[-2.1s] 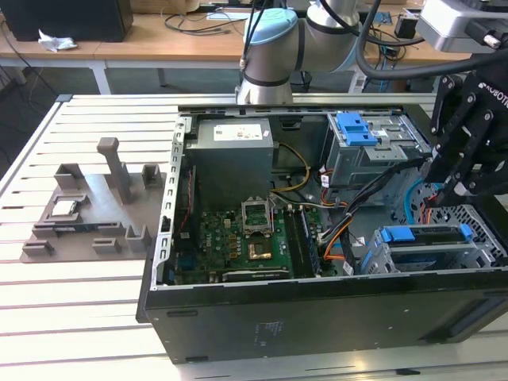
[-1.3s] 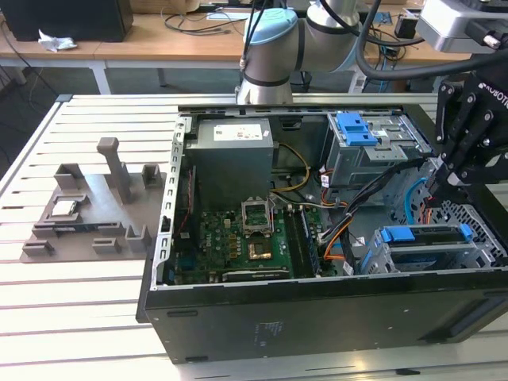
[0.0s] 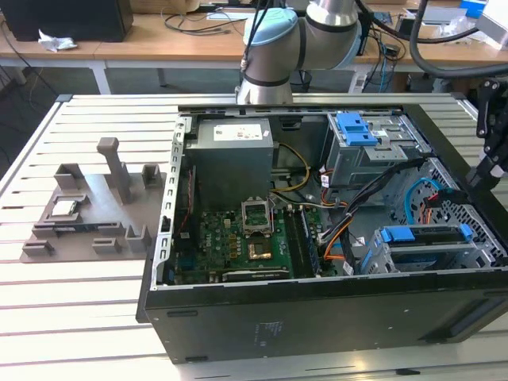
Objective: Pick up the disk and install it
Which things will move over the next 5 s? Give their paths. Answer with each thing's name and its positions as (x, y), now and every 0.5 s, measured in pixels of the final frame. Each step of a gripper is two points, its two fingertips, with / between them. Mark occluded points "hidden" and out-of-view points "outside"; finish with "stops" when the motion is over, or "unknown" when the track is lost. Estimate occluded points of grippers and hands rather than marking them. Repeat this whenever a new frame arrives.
black Robotiq gripper: (468, 179)/(472, 186) (472, 176)/(477, 182) (475, 174)/(479, 180) (475, 174)/(480, 180) (474, 172)/(482, 183) (471, 166)/(488, 189) (469, 165)/(487, 189) (462, 169)/(479, 192) (453, 177)/(468, 199) (446, 187)/(460, 204) (446, 194)/(455, 205)

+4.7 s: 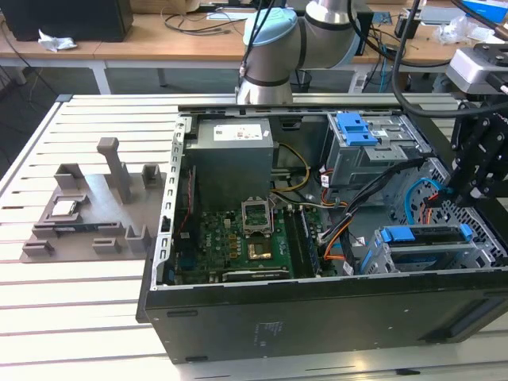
black power connector with red wires: (443, 202) (442, 202) (440, 206) (438, 212) (435, 216) (434, 218) stops
black Robotiq gripper: (444, 190)/(457, 206) (448, 196)/(454, 204) (448, 204)/(452, 210) (445, 212)/(450, 218) (440, 220)/(445, 226) (438, 223)/(442, 229) (436, 224)/(441, 230) stops

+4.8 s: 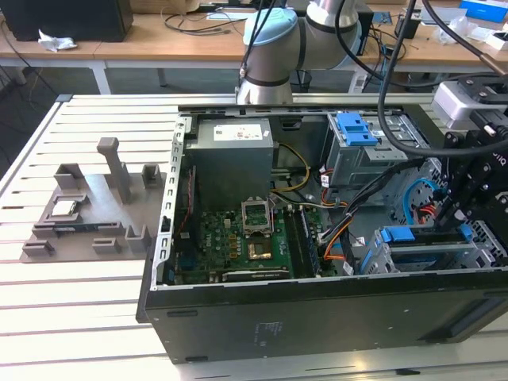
black Robotiq gripper: (433, 222)/(438, 229) (433, 223)/(437, 229) (432, 224)/(437, 230) (434, 222)/(438, 229) (435, 224)/(440, 230) (435, 224)/(440, 230) (435, 223)/(440, 230) (434, 223)/(439, 230) (434, 223)/(439, 229) (437, 218)/(442, 224) (440, 213)/(445, 219)

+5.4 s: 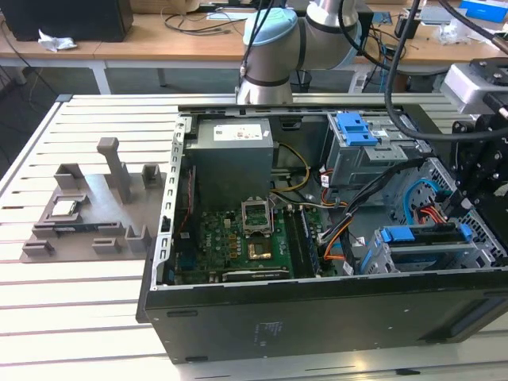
black Robotiq gripper: (443, 209)/(448, 215) (448, 201)/(453, 207) (448, 195)/(457, 207) (445, 190)/(460, 211) (447, 189)/(462, 210) (445, 188)/(460, 209) (438, 187)/(452, 207) (437, 184)/(451, 205) (438, 181)/(452, 203) stops

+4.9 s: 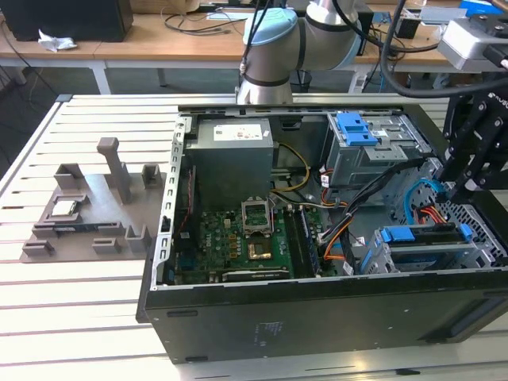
blue SATA data cable: (423, 196) (422, 196) (421, 197) (421, 197) (421, 198) (421, 201) (420, 205) (419, 208) (419, 210) stops
black Robotiq gripper: (438, 179)/(452, 201) (434, 185)/(446, 205) (429, 190)/(442, 210) (430, 192)/(441, 209) (431, 198)/(437, 206) (430, 204)/(435, 211) (428, 211)/(433, 217) (427, 217)/(432, 224) (426, 221)/(430, 227) (425, 223)/(430, 229) (424, 225)/(429, 231)

